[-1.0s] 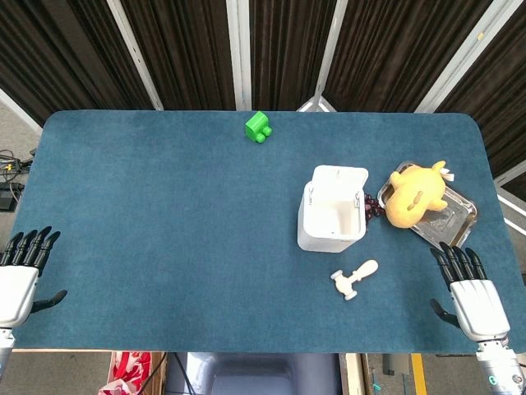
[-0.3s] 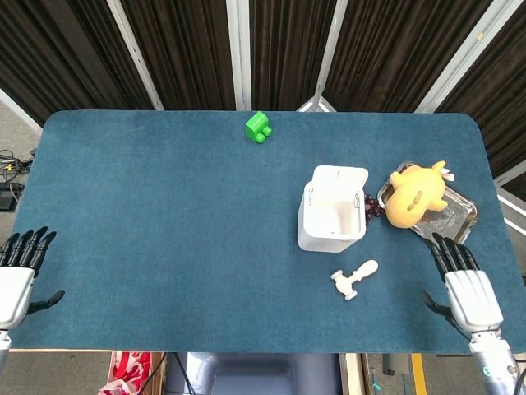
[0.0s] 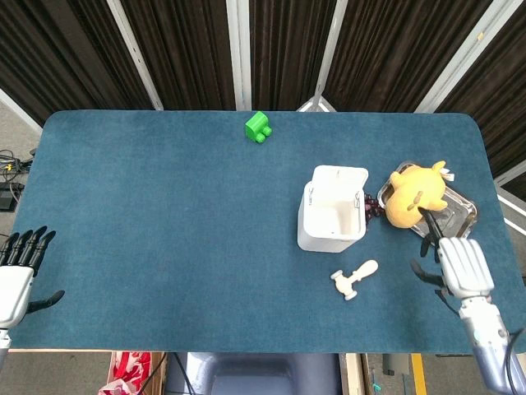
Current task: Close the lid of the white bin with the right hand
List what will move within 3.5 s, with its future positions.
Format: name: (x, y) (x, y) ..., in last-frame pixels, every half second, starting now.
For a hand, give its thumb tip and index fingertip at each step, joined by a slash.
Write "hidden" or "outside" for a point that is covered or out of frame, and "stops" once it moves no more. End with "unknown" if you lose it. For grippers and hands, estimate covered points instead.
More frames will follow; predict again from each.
white bin lid: (338, 184) (338, 184) (338, 184) (335, 188) (332, 198) (333, 207) stops
right robot hand: (413, 262)/(419, 208) (394, 202)/(399, 155) (360, 192)/(362, 146) (352, 201)/(347, 173) (347, 220)/(339, 198) (348, 240)/(340, 219) (349, 248)/(340, 226) (349, 245)/(341, 218)

